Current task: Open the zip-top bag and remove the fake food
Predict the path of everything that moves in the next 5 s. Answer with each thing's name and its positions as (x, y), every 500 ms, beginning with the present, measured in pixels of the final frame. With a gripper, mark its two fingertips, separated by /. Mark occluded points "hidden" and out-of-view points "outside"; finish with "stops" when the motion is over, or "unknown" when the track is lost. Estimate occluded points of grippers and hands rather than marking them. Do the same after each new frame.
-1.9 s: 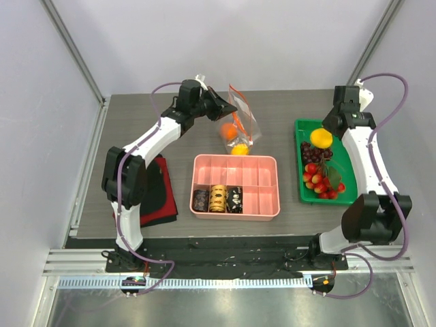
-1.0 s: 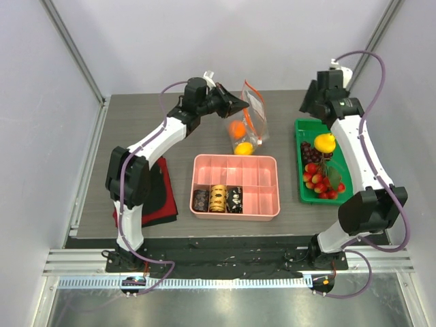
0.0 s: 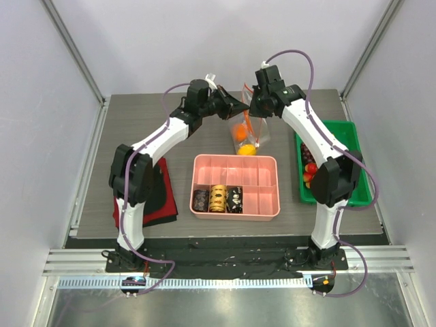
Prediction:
clear zip-top bag with orange zipper: (249, 123) (248, 128) (245, 133) (242, 133) (241, 131) (242, 130) (240, 129) (236, 131) (233, 131) (237, 127) (229, 125)
fake orange: (240, 132) (240, 132) (239, 132) (238, 131) (239, 131) (238, 129) (236, 129) (232, 126) (230, 127) (235, 122) (241, 124)
yellow fake lemon: (247, 151) (245, 150) (244, 149) (244, 147) (243, 146) (244, 146) (241, 145) (237, 144) (233, 143) (238, 141) (234, 140)
robot's left gripper: (248, 107)/(248, 107) (243, 112)/(243, 112) (234, 123)/(234, 123) (233, 128)/(233, 128) (232, 129)/(232, 129) (232, 128)/(232, 128) (233, 124)/(233, 124) (226, 123)/(226, 123) (231, 131)/(231, 131) (229, 128)/(229, 128) (223, 126)/(223, 126)
robot's right gripper: (252, 114)/(252, 114) (244, 123)/(245, 123) (235, 133)/(248, 135) (229, 132)/(246, 133) (233, 130)/(237, 130) (235, 126)/(244, 126) (233, 129)/(249, 129) (223, 127)/(241, 129) (218, 129)/(233, 132) (227, 121)/(244, 122) (227, 126)/(245, 127)

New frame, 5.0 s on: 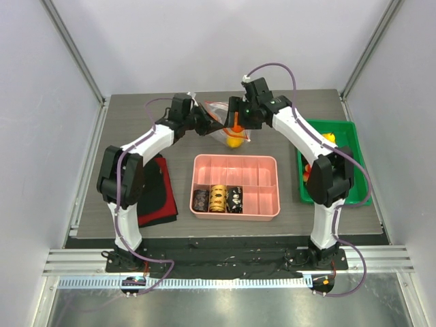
clear zip-top bag with orange zipper: (229, 125) (230, 124) (234, 124) (237, 125) (237, 125) (237, 125) (236, 126) (233, 126) (229, 125) (227, 132) (229, 133)
yellow fake pear: (325, 142) (325, 142) (322, 134) (334, 142) hidden (337, 146) stops
fake orange: (237, 124) (320, 125) (332, 147) (340, 162) (346, 171) stops
yellow fake lemon: (234, 140) (236, 140) (237, 140) (239, 141) (239, 141) (239, 142) (239, 142) (236, 142) (235, 144) (233, 149) (231, 152)
robot's left gripper: (223, 126)/(223, 126) (224, 124)/(224, 124) (231, 124)/(231, 124) (235, 126)/(235, 126) (236, 124)/(236, 124) (235, 125)/(235, 125) (235, 127)/(235, 127) (234, 131)/(234, 131) (244, 110)/(244, 110) (246, 121)/(246, 121) (243, 127)/(243, 127)
robot's right gripper: (227, 126)/(245, 127) (308, 121)/(326, 131) (328, 148)/(345, 160) (327, 147)/(348, 159) (274, 121)/(288, 123) (236, 121)/(236, 121) (237, 132)/(240, 132) (237, 135)/(245, 134) (227, 115)/(236, 115) (228, 136)/(235, 136) (227, 141)/(238, 142)

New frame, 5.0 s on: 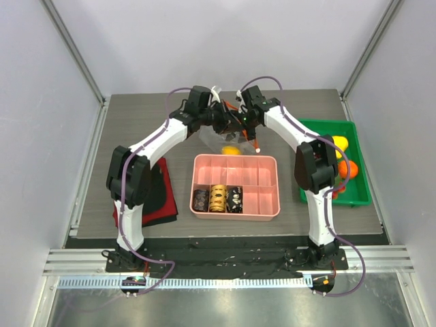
clear zip-top bag with orange zipper: (229, 134) (228, 135) (232, 124) (235, 131) (234, 130) (234, 127) (236, 127) (236, 130) (234, 130) (229, 131) (226, 131)
yellow fake lemon: (231, 153) (229, 153) (233, 141) (220, 144) (217, 144) (218, 144) (225, 145) (227, 147) (226, 147) (221, 148) (223, 149)
robot's left gripper: (243, 128)/(243, 128) (241, 131)/(241, 131) (248, 99)/(248, 99) (244, 120)/(244, 120) (242, 118)/(249, 113) (213, 112)/(213, 112) (218, 144)/(218, 144) (221, 144)/(221, 144) (220, 144)/(220, 144) (209, 137)/(210, 136) (205, 147)/(206, 147)
robot's right gripper: (226, 142)/(237, 143) (225, 146)/(239, 147) (227, 110)/(239, 112) (227, 144)/(239, 147) (226, 137)/(239, 141) (226, 135)/(238, 140) (222, 136)/(234, 141) (222, 143)/(235, 147) (221, 142)/(234, 146) (214, 145)/(229, 149) (214, 148)/(228, 151)

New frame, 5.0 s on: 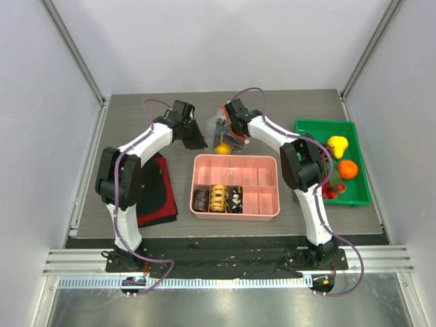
clear zip-top bag with orange zipper: (226, 131) (232, 129) (234, 128) (234, 129) (234, 130) (240, 131) (243, 129) (255, 134) (258, 134) (256, 130) (235, 119)
yellow fake lemon: (223, 149) (232, 140) (234, 140) (235, 141) (234, 142) (239, 141) (236, 133) (237, 123) (231, 108) (219, 89) (269, 99)
robot's left gripper: (204, 146)/(206, 145) (216, 113)/(222, 106) (228, 109)/(232, 103) (231, 110)/(235, 104) (233, 111)/(233, 111) (224, 123)/(224, 123) (225, 120)/(225, 120) (228, 123)/(228, 123) (233, 131)/(233, 131) (232, 126)/(232, 126) (223, 109)/(223, 109)
robot's right gripper: (215, 148)/(229, 150) (223, 138)/(238, 137) (226, 135)/(241, 135) (226, 139)/(242, 138) (227, 138)/(242, 138) (234, 137)/(248, 140) (225, 129)/(239, 132) (233, 114)/(244, 123) (229, 108)/(238, 119) (215, 81)/(216, 94) (266, 84)/(275, 96)

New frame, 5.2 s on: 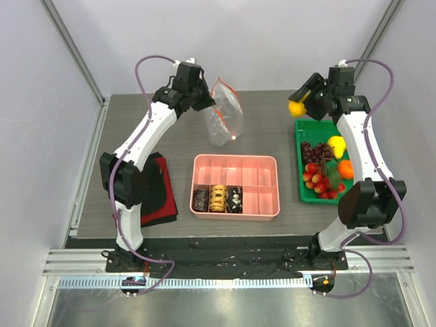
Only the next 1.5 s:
clear zip-top bag with orange zipper: (224, 114) (202, 119) (206, 121) (211, 121)
yellow fake lemon: (298, 108) (315, 132) (312, 132) (310, 131)
robot's left gripper: (214, 102)/(214, 102) (202, 108)/(202, 108) (196, 111)/(216, 108) (210, 123)/(232, 119)
robot's right gripper: (290, 99)/(303, 111) (308, 128)/(325, 133) (310, 135)/(329, 139) (306, 134)/(330, 139)

